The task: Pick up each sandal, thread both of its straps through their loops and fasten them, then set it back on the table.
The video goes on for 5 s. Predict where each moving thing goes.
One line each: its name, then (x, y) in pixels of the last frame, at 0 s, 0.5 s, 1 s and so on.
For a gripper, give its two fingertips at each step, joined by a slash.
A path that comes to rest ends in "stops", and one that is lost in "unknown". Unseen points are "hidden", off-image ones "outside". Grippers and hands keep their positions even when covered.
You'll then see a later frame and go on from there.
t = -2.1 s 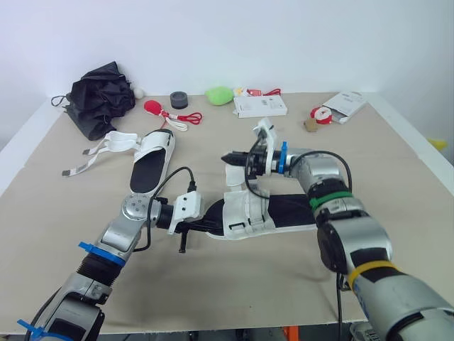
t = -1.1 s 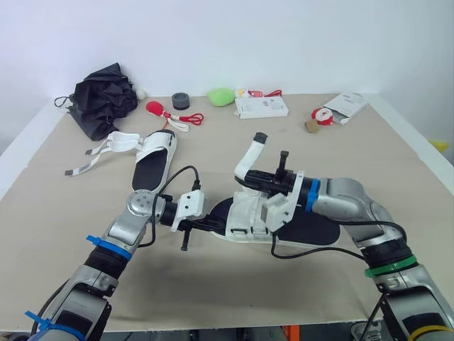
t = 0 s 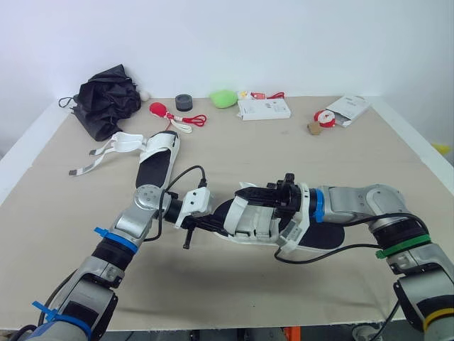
white sandal with black sole: (277, 222) (277, 223) (277, 225) (277, 225) (278, 227) (278, 228) (278, 230) (279, 230) (279, 230) stops
left gripper: (235, 227)/(234, 231) (236, 227)/(235, 231) (237, 228)/(236, 231) (237, 229)/(237, 233) (238, 231)/(237, 234) (237, 232)/(237, 236) (237, 233)/(236, 237) (238, 233)/(237, 237) stops
right gripper: (236, 191)/(236, 195) (246, 170)/(247, 190) (270, 161)/(259, 189) (263, 224)/(248, 245) (247, 258)/(233, 272) (240, 261)/(232, 270) (237, 259)/(236, 262) (237, 241)/(237, 240) (237, 228)/(237, 225) (236, 238)/(236, 239) (238, 236)/(238, 239)

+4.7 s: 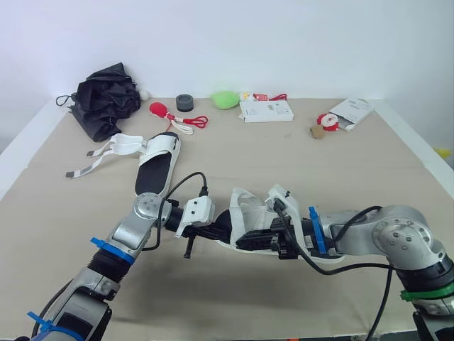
right gripper: (236, 242)/(236, 245) (239, 233)/(239, 236) (237, 230)/(237, 233) (240, 231)/(239, 231) (243, 233)/(242, 231) (246, 235)/(245, 232) (243, 232)/(243, 230) (239, 232)/(238, 229) stops

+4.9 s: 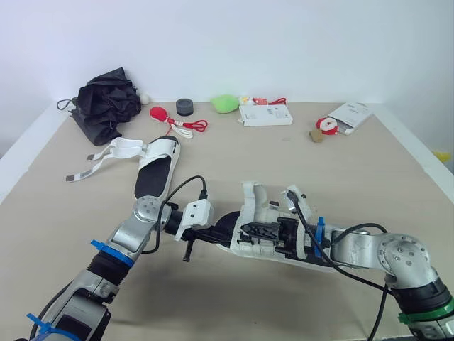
right gripper: (241, 229)/(240, 227) (239, 232)/(239, 229) (238, 236)/(238, 234) (238, 241)/(237, 239) (236, 232)/(235, 229) (234, 223)/(233, 220) (235, 217)/(234, 214) (237, 220)/(237, 217) (240, 226)/(240, 226) (251, 225)/(250, 232) (266, 220)/(262, 235)

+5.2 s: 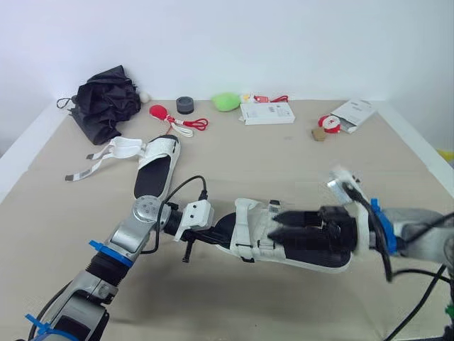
white sandal with black sole: (281, 238) (280, 237) (278, 234) (276, 232) (275, 230) (275, 230) (275, 231) (275, 231) (272, 226) (275, 226) (276, 226)
right gripper: (272, 218)/(267, 236) (259, 257)/(248, 281) (255, 256)/(239, 280) (251, 254)/(236, 273) (248, 254)/(233, 268) (237, 260)/(235, 264) (232, 263)/(231, 266) (237, 209)/(236, 206) (235, 199)/(234, 197) (263, 179)/(260, 181) (288, 200)/(277, 216)

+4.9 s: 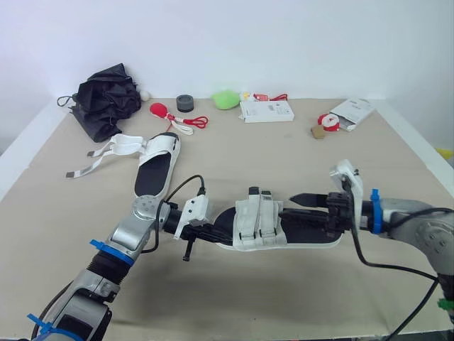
white sandal with black sole: (276, 226) (276, 225) (275, 224) (285, 222) (323, 197) (362, 173) (356, 171) (360, 173) stops
white sandal with black sole: (152, 163) (152, 163) (152, 163) (152, 163) (152, 163) (152, 163) (152, 163) (153, 159) (154, 150) (154, 144) (155, 144)
left gripper: (239, 237)/(238, 242) (218, 228)/(217, 232) (197, 219)/(196, 222) (196, 214)/(196, 217) (206, 200)/(206, 203) (216, 186)/(217, 189) (182, 157)/(183, 159) (164, 168)/(167, 171) (167, 148)/(174, 156) (167, 135)/(179, 146) (164, 134)/(179, 142)
right gripper: (289, 198)/(278, 214) (286, 210)/(274, 226) (283, 221)/(269, 239) (283, 226)/(275, 231) (317, 191)/(311, 195) (350, 156)/(346, 158) (336, 160)/(318, 173) (279, 183)/(266, 205) (267, 173)/(253, 196) (260, 167)/(245, 189) (258, 166)/(244, 188)

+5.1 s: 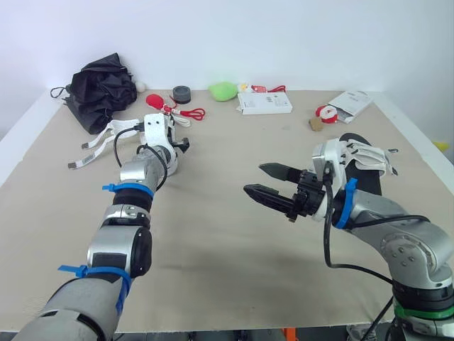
white sandal with black sole: (155, 143) (157, 142) (156, 143) (155, 153) (181, 185) (206, 212) (203, 213) (203, 213) (205, 212) (207, 212) (211, 211)
left gripper: (163, 134)/(179, 141) (166, 131)/(179, 140) (166, 131)/(171, 138) (165, 142)/(168, 147) (189, 187)/(193, 191) (202, 234)/(205, 238) (203, 227)/(205, 231) (204, 223)/(206, 230) (205, 221)/(207, 236) (206, 220)/(209, 242) (213, 220)/(225, 233)
right gripper: (258, 166)/(243, 188) (260, 164)/(244, 185) (261, 165)/(245, 183) (262, 170)/(246, 188) (258, 175)/(248, 195) (282, 190)/(276, 216) (281, 207)/(278, 218) (279, 216)/(278, 219) (277, 214)/(277, 217) (275, 212)/(275, 216) (275, 210)/(274, 212)

